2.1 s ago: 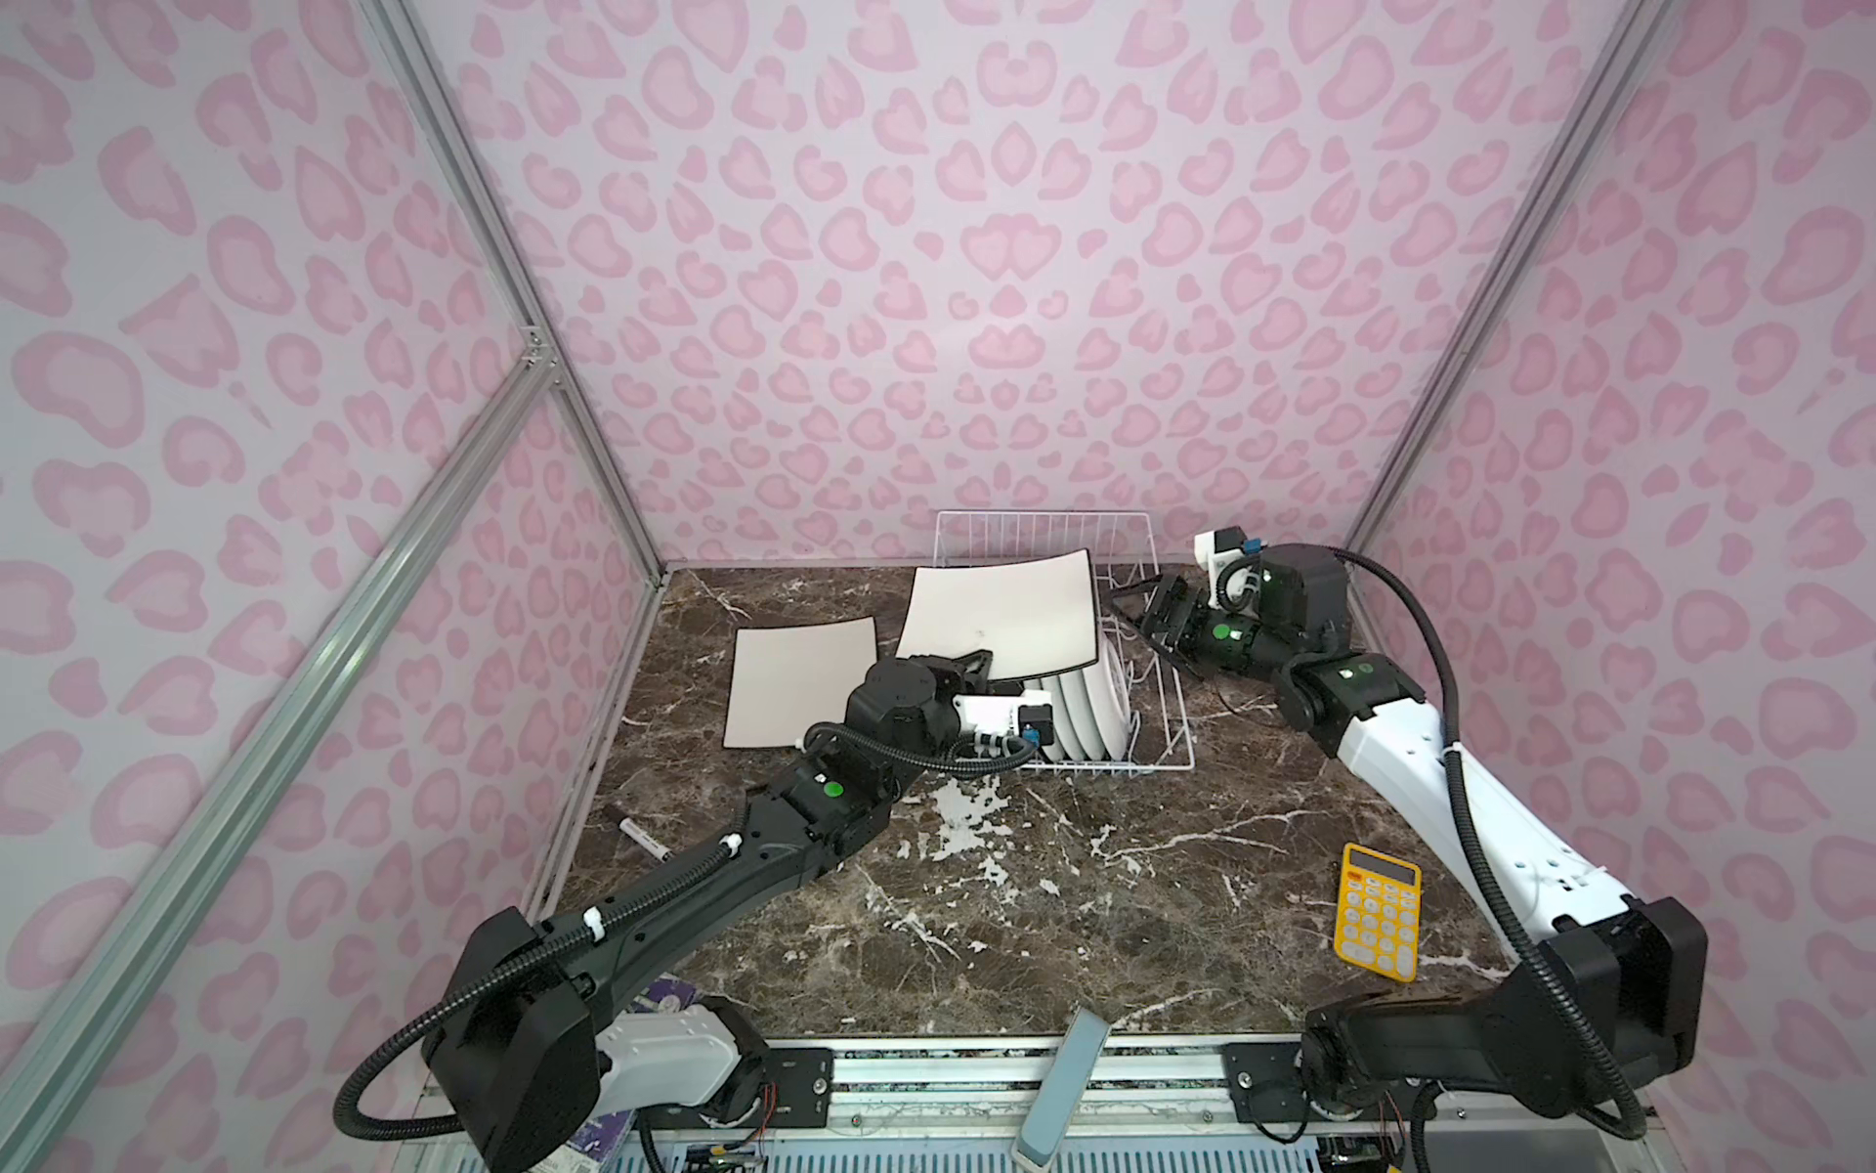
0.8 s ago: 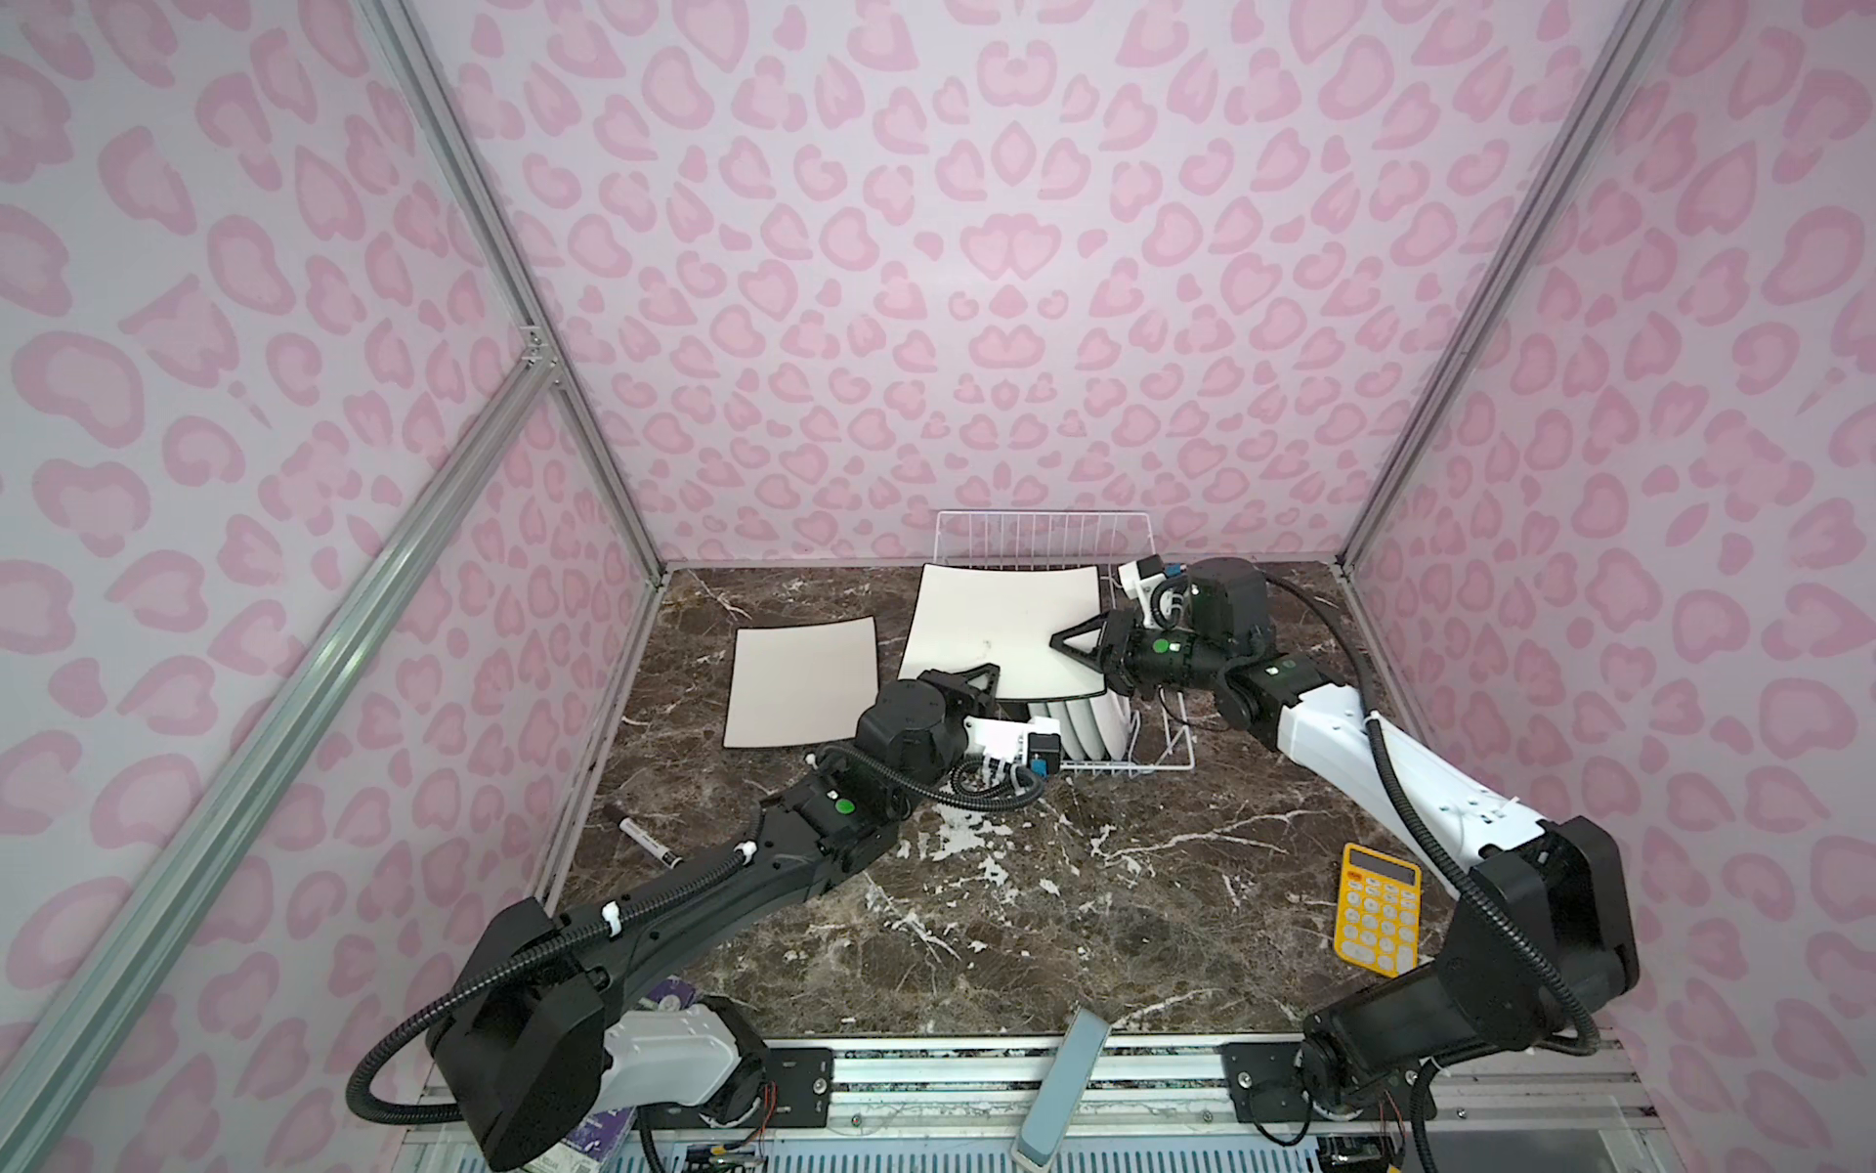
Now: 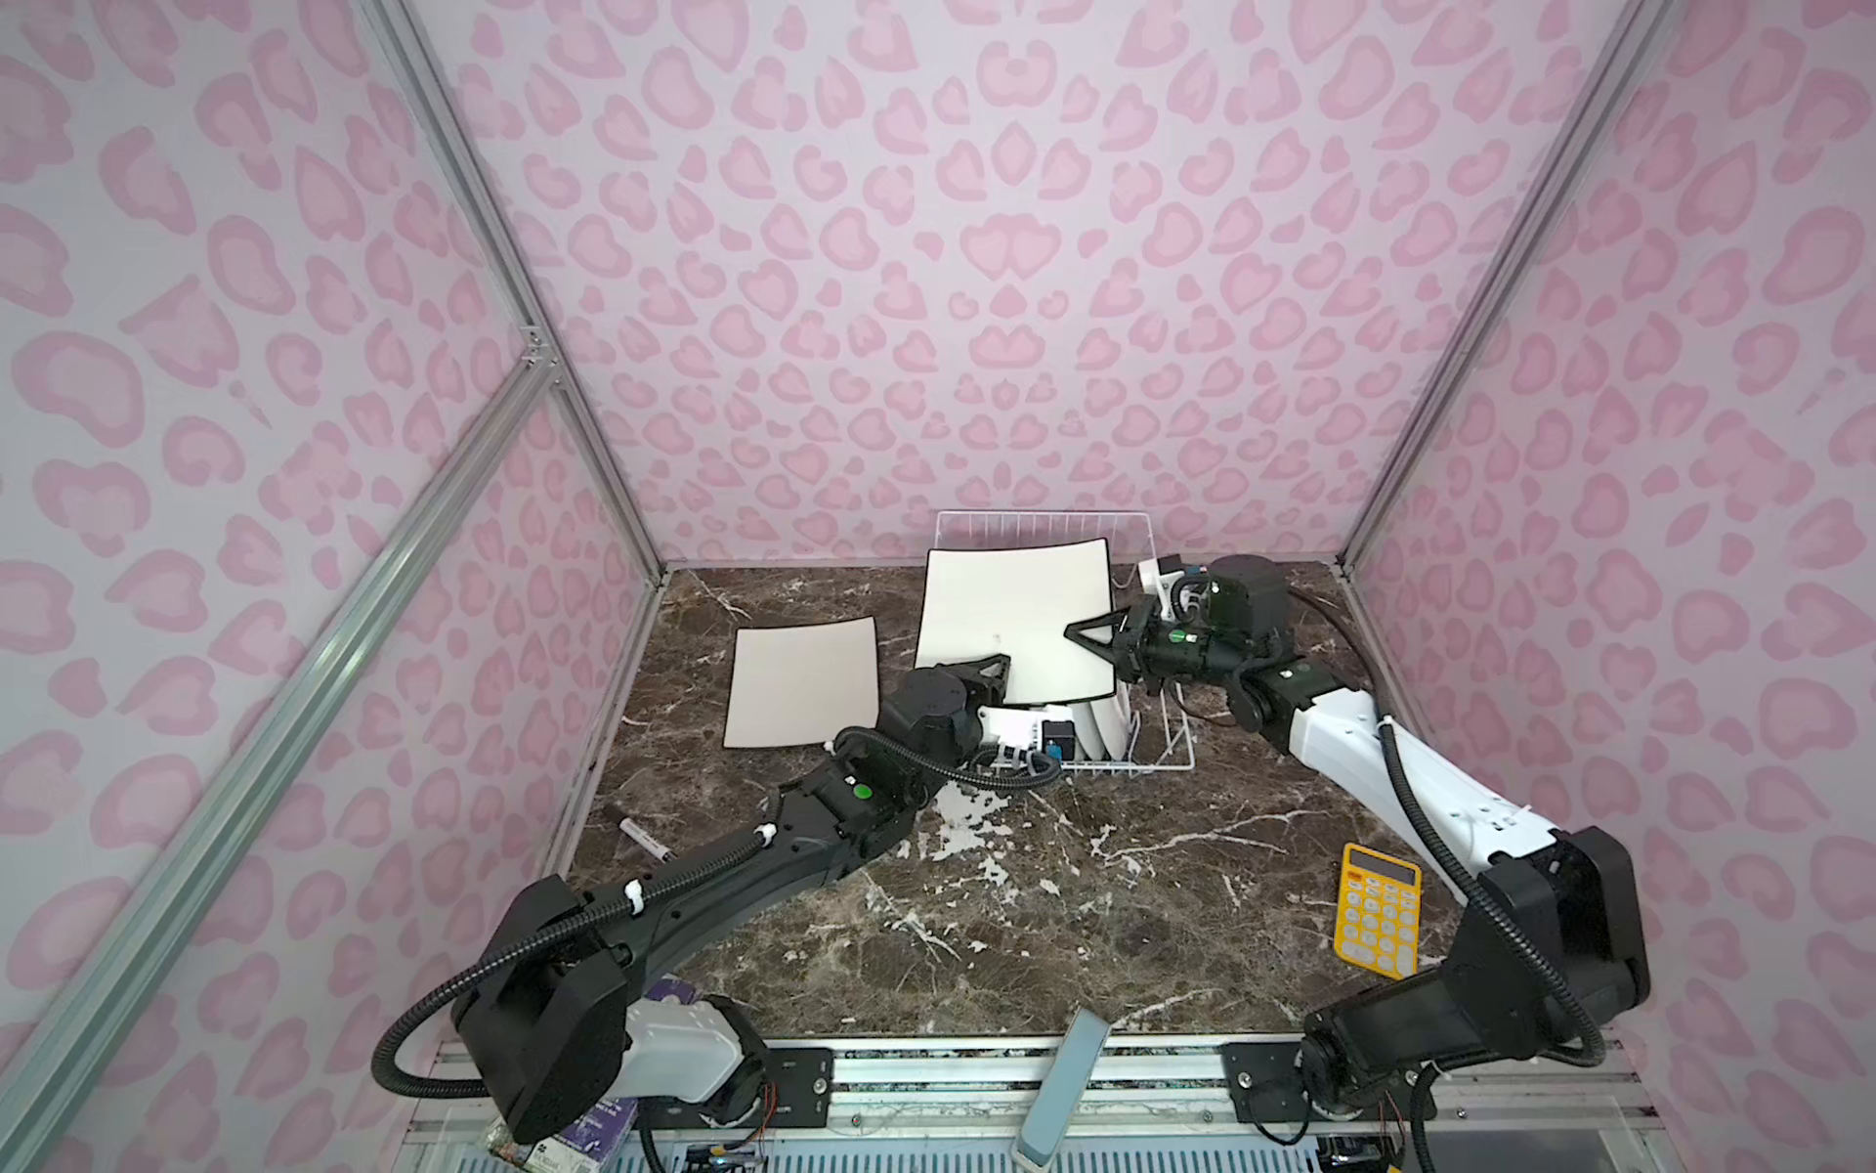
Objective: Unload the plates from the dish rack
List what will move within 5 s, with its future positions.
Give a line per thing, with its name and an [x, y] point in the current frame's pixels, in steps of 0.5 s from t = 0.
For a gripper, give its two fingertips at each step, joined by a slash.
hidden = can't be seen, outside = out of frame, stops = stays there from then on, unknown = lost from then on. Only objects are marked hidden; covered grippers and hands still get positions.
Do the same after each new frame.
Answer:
white square plate with black rim: [1017, 622] [1038, 609] [1052, 598] [1050, 597] [1045, 597] [1039, 598] stops
robot's left gripper: [1004, 652]/[1005, 672] [1001, 625]/[1013, 677] [977, 599]/[1017, 654] [891, 510]/[971, 553] [862, 538]/[923, 534] [896, 585]/[941, 567] [941, 608]/[973, 587] [963, 620]/[983, 604] [971, 615]/[982, 605] stops
robot's right gripper: [1070, 632]/[1072, 637] [1089, 615]/[1091, 621] [1098, 604]/[1100, 610] [1097, 605]/[1099, 610] [1097, 606]/[1099, 611] [1091, 605]/[1093, 610] [1082, 609]/[1084, 614] stops

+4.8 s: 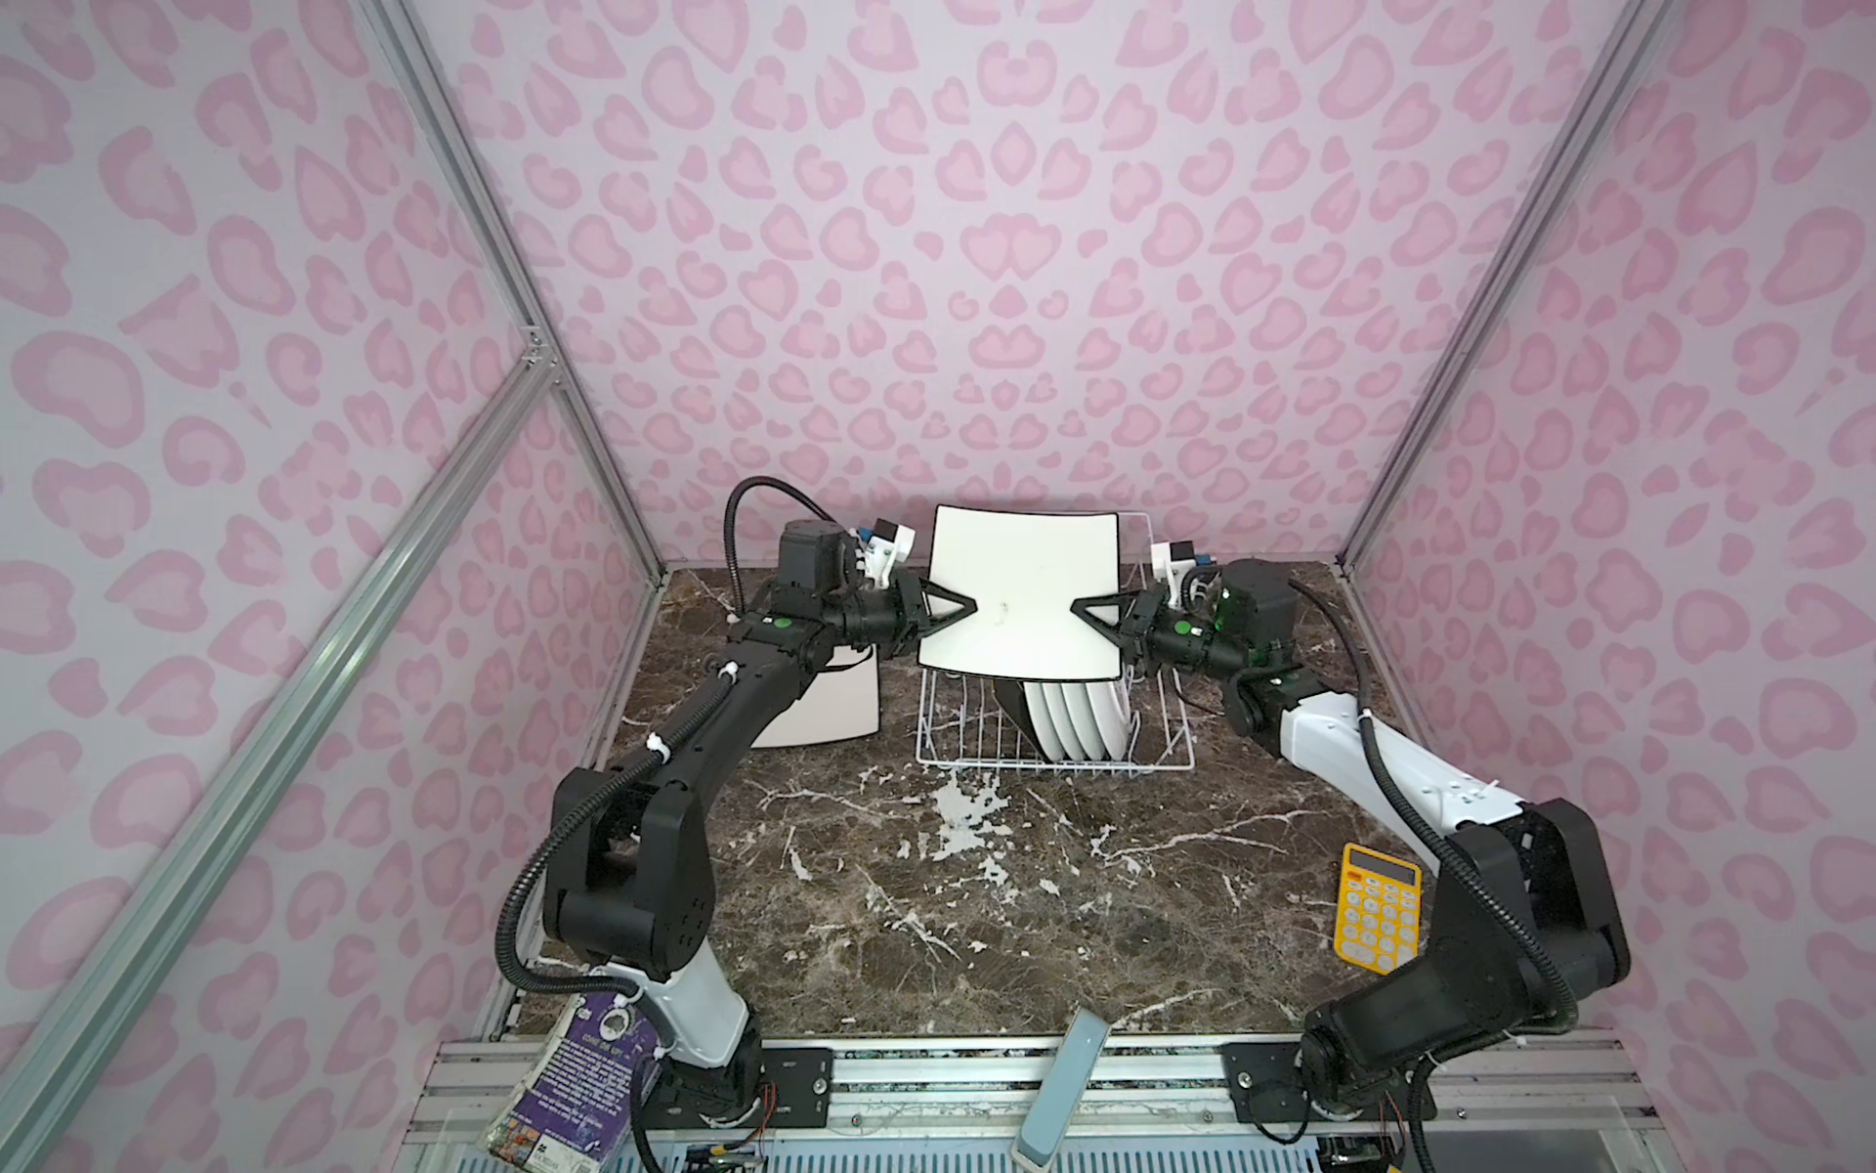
white square plate with black rim: [1023, 595] [1029, 593] [1020, 585] [997, 572] [945, 566] [858, 573] [804, 589] [785, 618] [787, 636] [791, 649] [791, 654]
robot's left gripper: [972, 613]/[977, 608] [976, 606]/[980, 603] [971, 600]/[974, 597] [944, 587]/[948, 584] [900, 569]/[904, 566] [808, 585]/[813, 582] [750, 596]/[756, 592] [739, 622]/[745, 619] [741, 635]/[746, 632] [744, 639]/[749, 635] [743, 651]/[747, 647]
robot's right gripper: [1072, 606]/[1074, 611] [1072, 594]/[1081, 619] [1076, 587]/[1094, 619] [1096, 595]/[1133, 615] [1093, 645]/[1153, 614] [1045, 714]/[1105, 652] [998, 746]/[1054, 678] [978, 741]/[1040, 681] stops

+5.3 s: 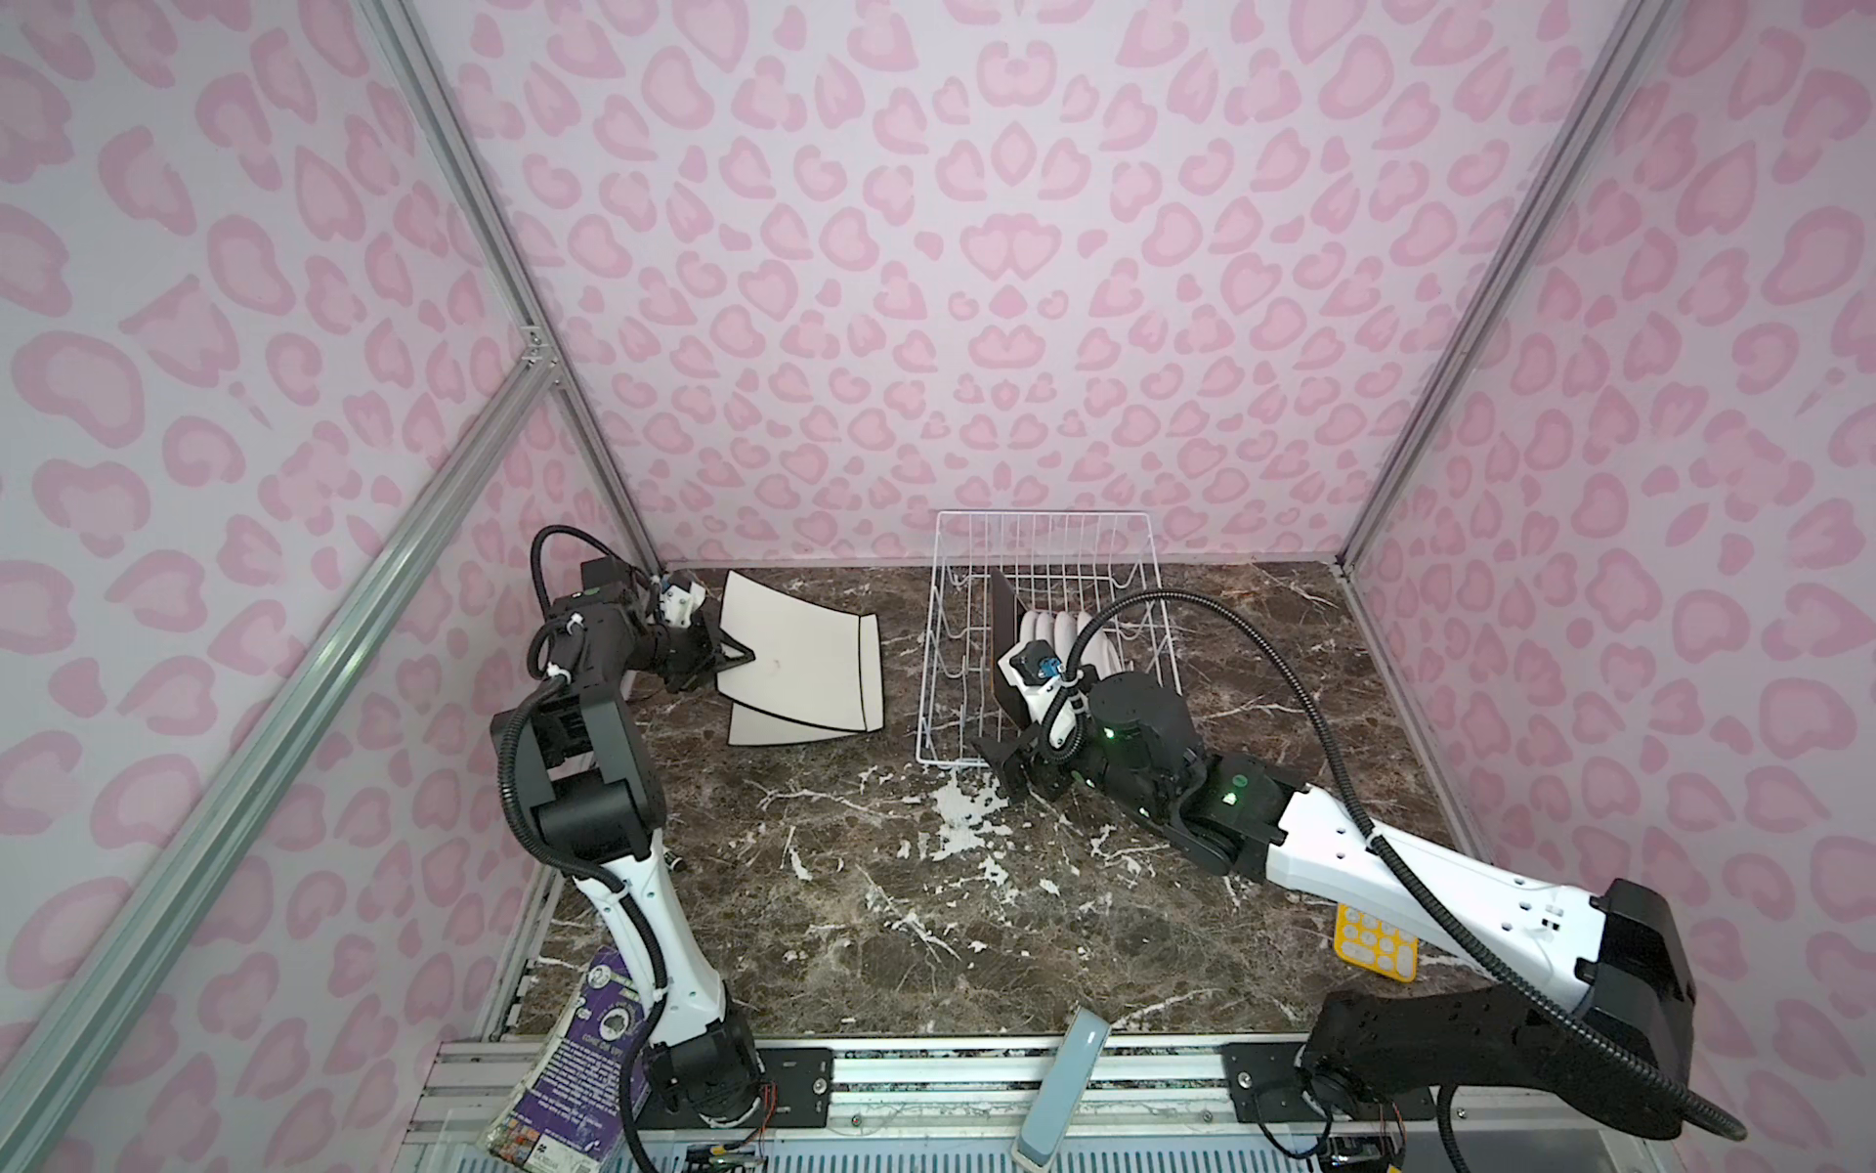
robot's left gripper: [746, 655]/[750, 651] [742, 665]/[748, 660] [729, 688]/[740, 679] [722, 693]/[734, 685] [708, 676]/[724, 666] [701, 599]/[739, 582] [774, 558]/[821, 546] [867, 586]/[914, 583] [944, 644]/[983, 641] [968, 648]/[995, 645] [988, 644]/[1005, 641]
robot's right gripper: [974, 739]/[1036, 681] [979, 740]/[1042, 681] [985, 742]/[1048, 685] [987, 742]/[1051, 685] [985, 741]/[1049, 685] [988, 726]/[1055, 670] [1026, 708]/[1102, 658] [1076, 711]/[1156, 666] [1098, 715]/[1179, 677] stops

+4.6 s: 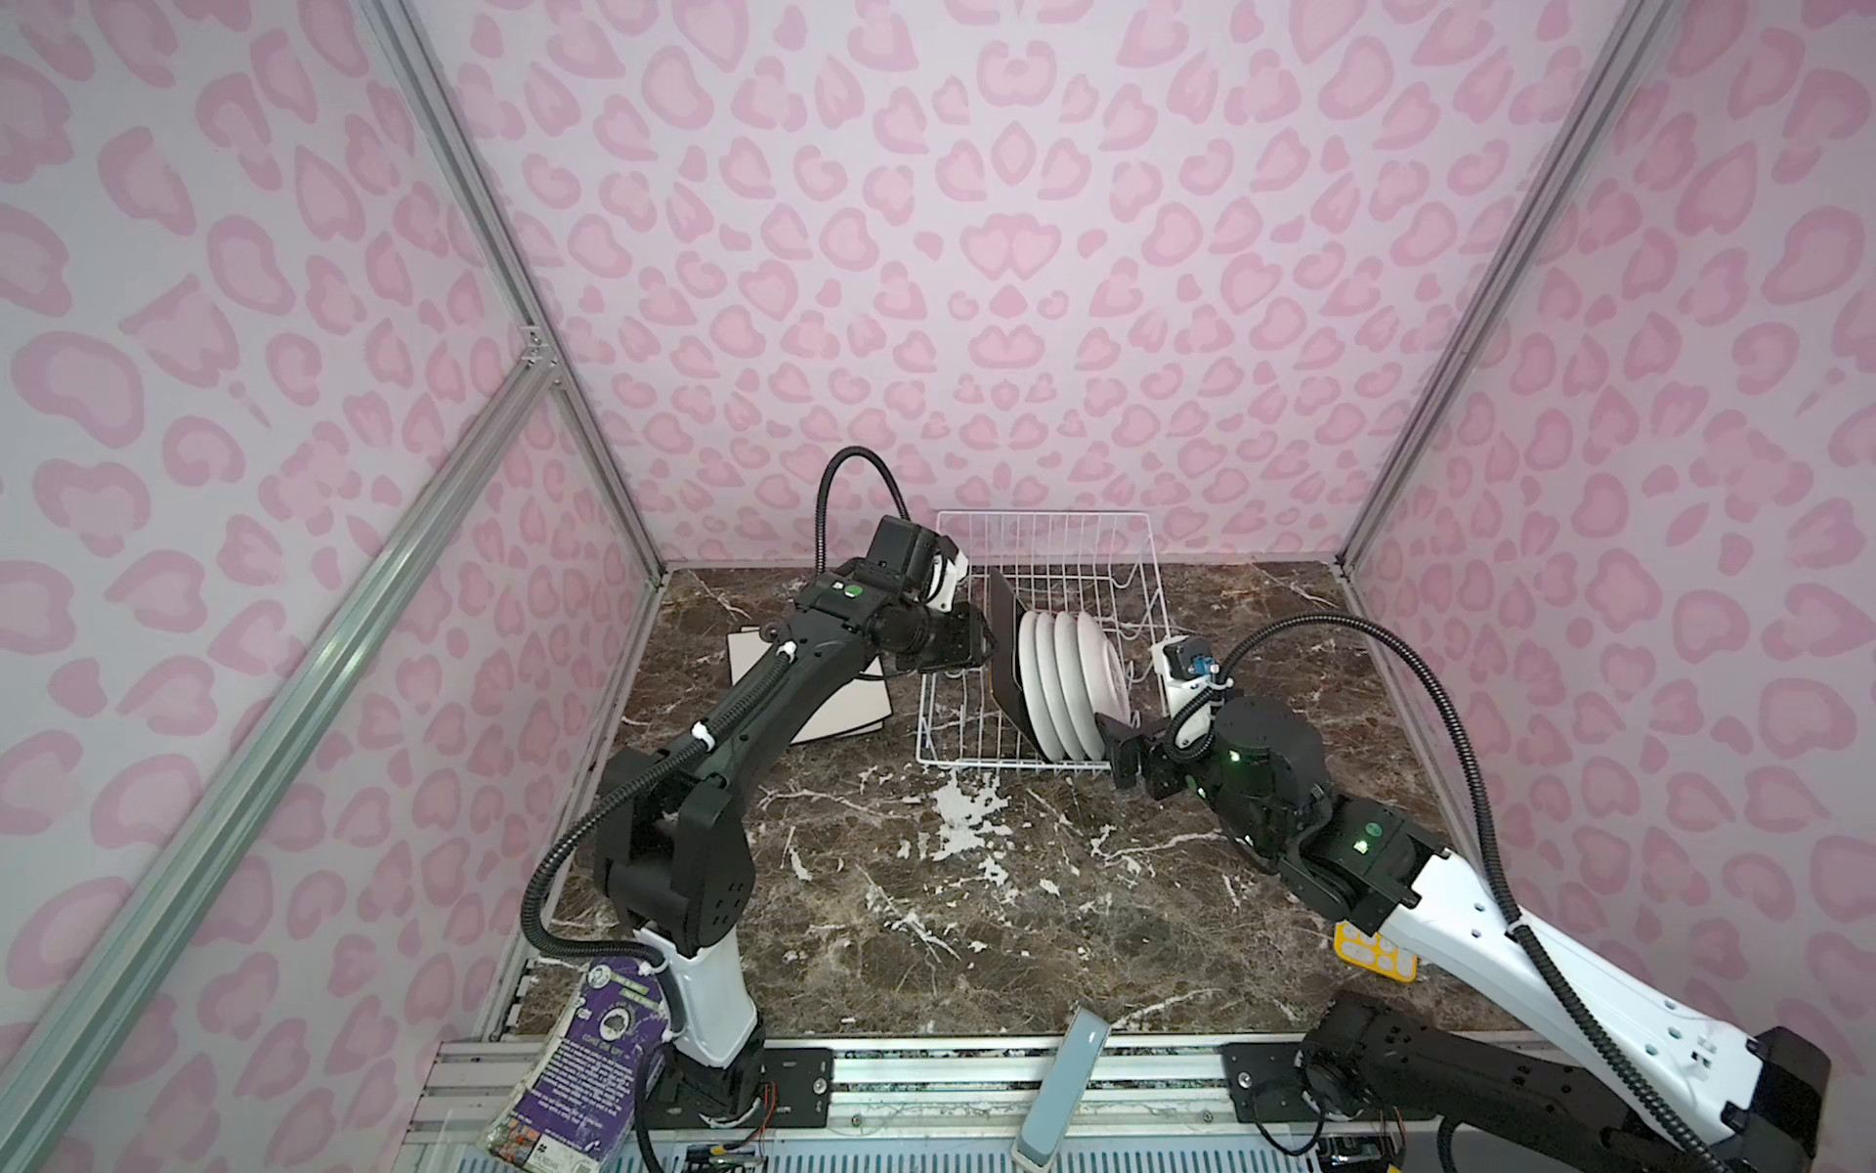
black square plate: [1008, 666] [1008, 666] [1008, 666] [1008, 666] [1006, 664] [998, 658] [990, 643] [975, 626] [966, 605] [971, 582] [980, 603]
robot's left gripper: [972, 647]/[997, 644] [991, 644]/[1006, 642] [999, 642]/[1010, 640] [1004, 643]/[1012, 641] [1009, 644]/[1014, 642] [999, 640]/[1003, 638] [990, 616]/[995, 614] [974, 601]/[978, 601] [965, 589]/[968, 590] [956, 598]/[959, 601] [982, 639]/[985, 643]
robot's right gripper: [1099, 716]/[1178, 685] [1095, 715]/[1172, 684] [1092, 712]/[1170, 681] [1090, 712]/[1167, 679] [1091, 711]/[1169, 679] [1091, 711]/[1168, 679] [1090, 703]/[1168, 671] [1089, 695]/[1166, 664] [1090, 668]/[1162, 657] [1112, 623]/[1166, 641] [1114, 580]/[1152, 612]

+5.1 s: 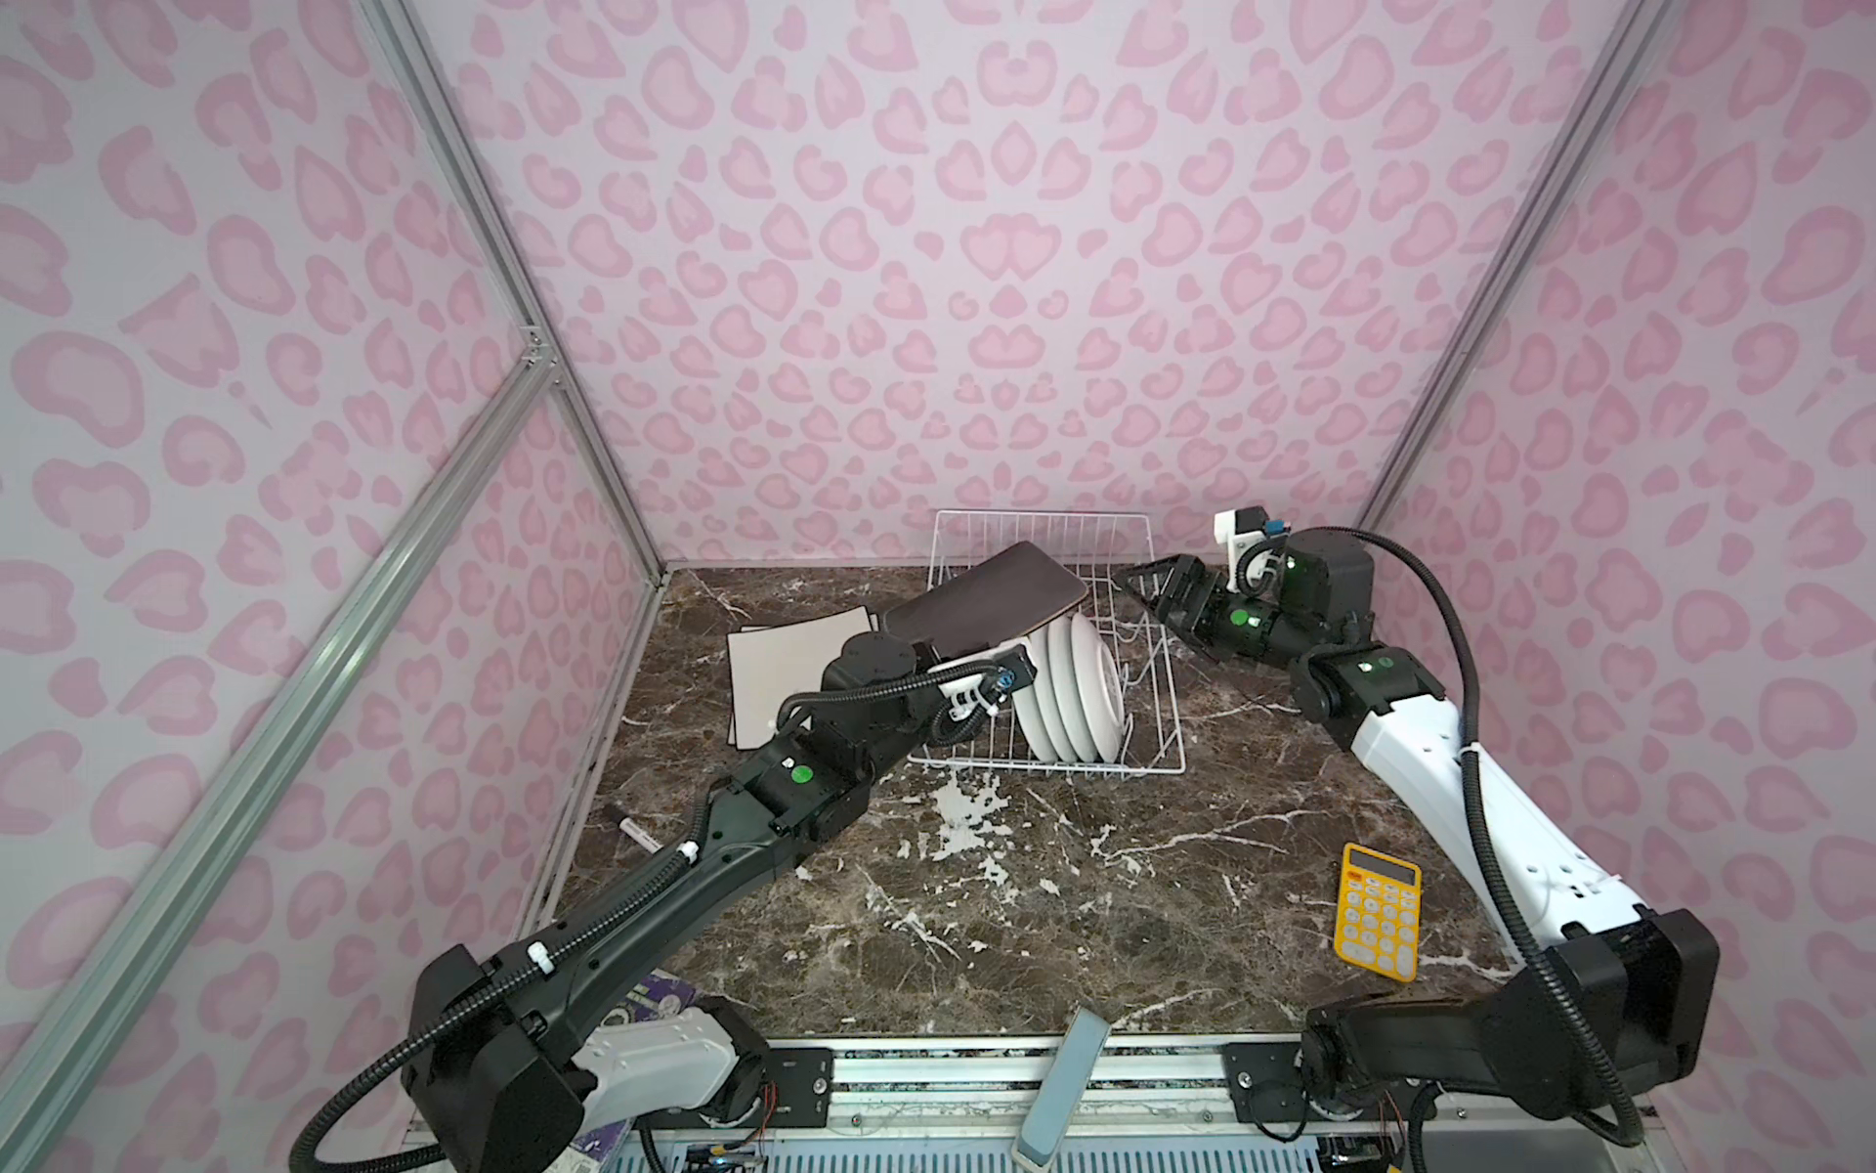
black square plate: [982, 607] [1022, 625] [1031, 635] [1035, 639] [1037, 637] [1041, 622] [1061, 584] [1073, 584] [1071, 595] [1063, 604] [1048, 607]
robot's left gripper: [988, 646]/[991, 650] [1025, 677]/[1026, 681] [1037, 693]/[1038, 697] [1036, 694]/[1036, 698] [1037, 693]/[1037, 697] [1027, 643]/[1046, 687] [1021, 643]/[1047, 697] [954, 570]/[1014, 617] [890, 549]/[951, 553] [928, 581]/[964, 562] [961, 609]/[990, 588]
robot's right gripper: [1119, 575]/[1156, 608] [1100, 583]/[1130, 612] [1075, 609]/[1095, 628] [1080, 624]/[1087, 632] [1088, 628]/[1090, 631] [1095, 610]/[1097, 614] [1121, 579]/[1122, 583] [1135, 580]/[1136, 584] [1139, 594]/[1140, 597] [1125, 596]/[1127, 599] [1106, 597]/[1107, 600]

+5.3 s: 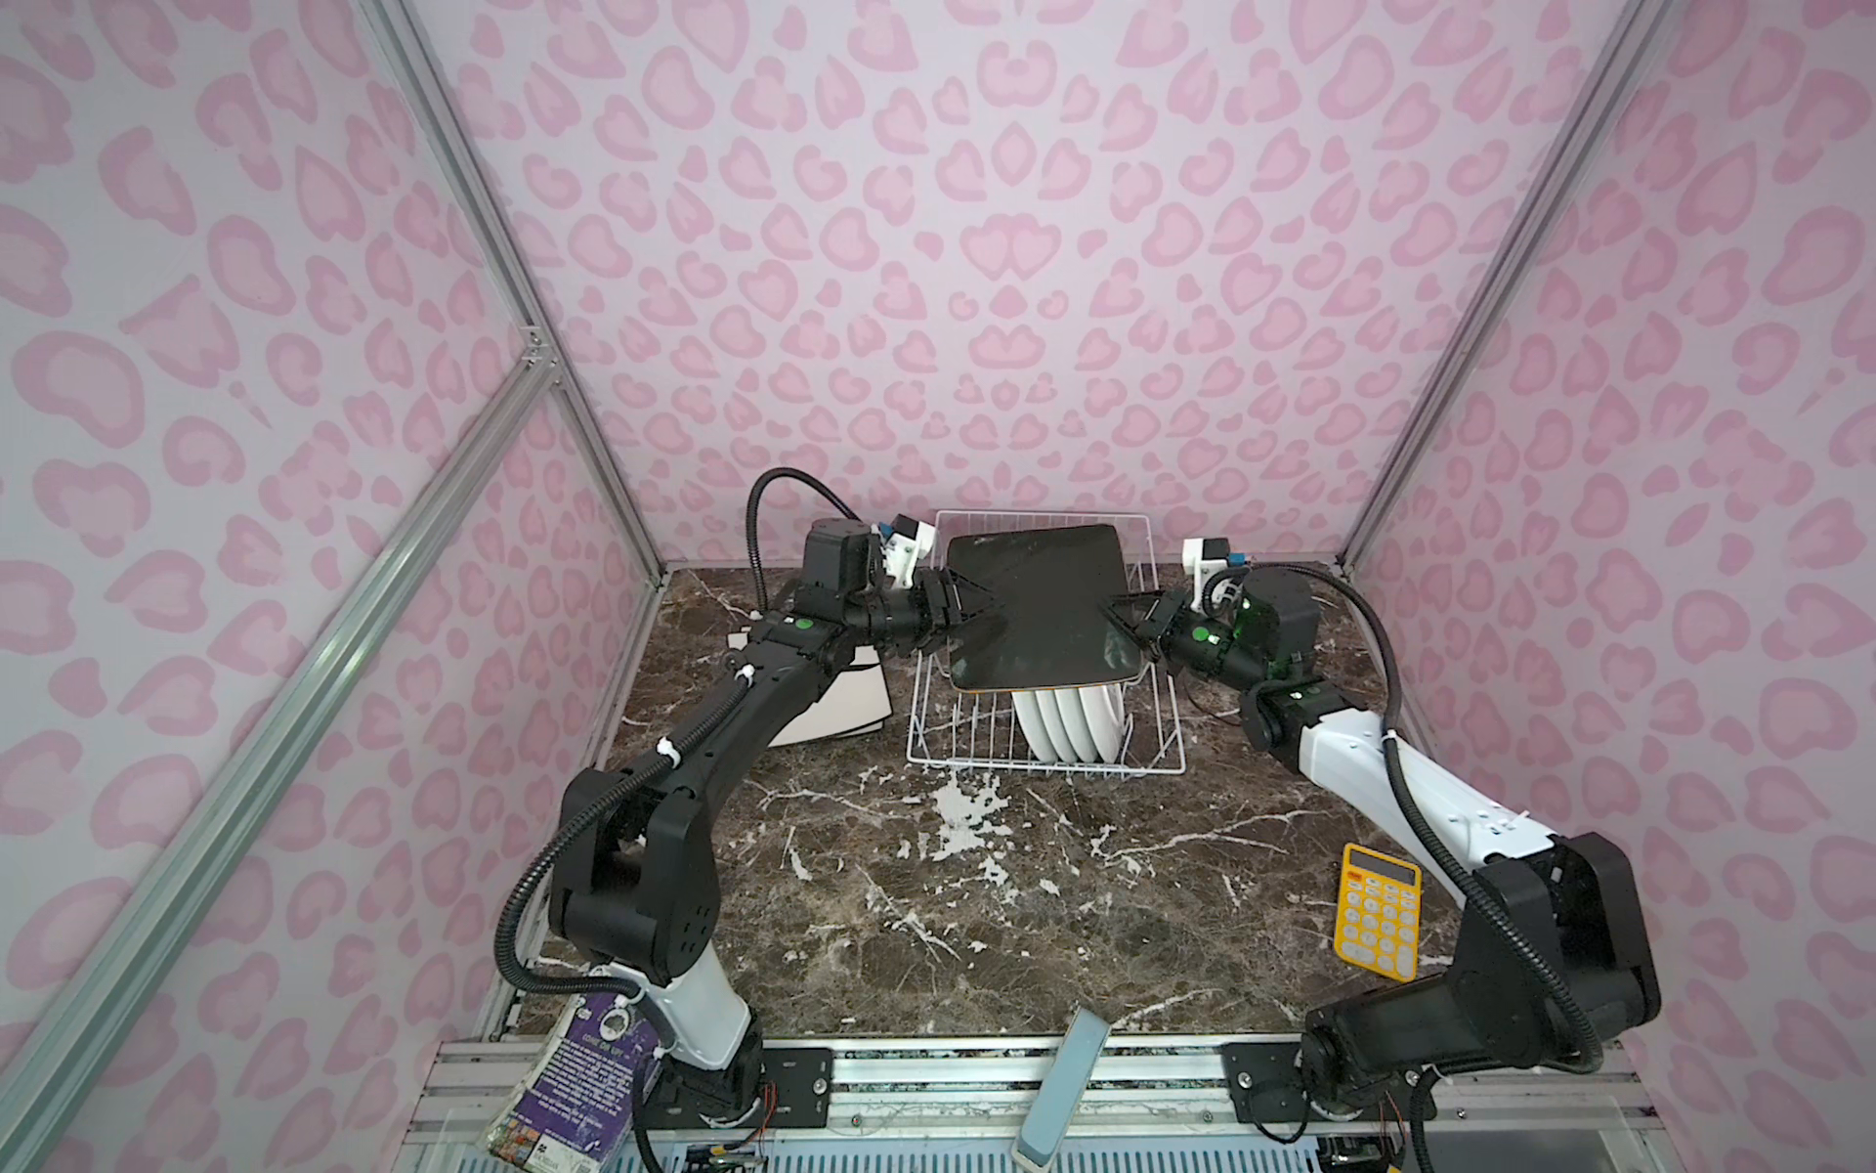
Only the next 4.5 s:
black square plate: [1041, 607] [1041, 604] [1044, 601] [1037, 597] [1031, 594] [980, 581] [906, 563] [826, 584] [797, 616] [794, 635]
robot's left gripper: [981, 615]/[1000, 600] [991, 612]/[996, 608] [994, 605]/[996, 602] [993, 597]/[996, 594] [985, 597]/[988, 594] [938, 571]/[941, 570] [852, 562]/[855, 560] [767, 590]/[771, 587] [747, 614]/[751, 611] [747, 629]/[750, 626]
robot's right gripper: [1102, 598]/[1103, 600] [1100, 600]/[1101, 603] [1103, 598]/[1104, 601] [1103, 588]/[1111, 605] [1108, 576]/[1134, 604] [1099, 611]/[1151, 609] [1033, 677]/[1093, 639] [1001, 711]/[1060, 663] stops

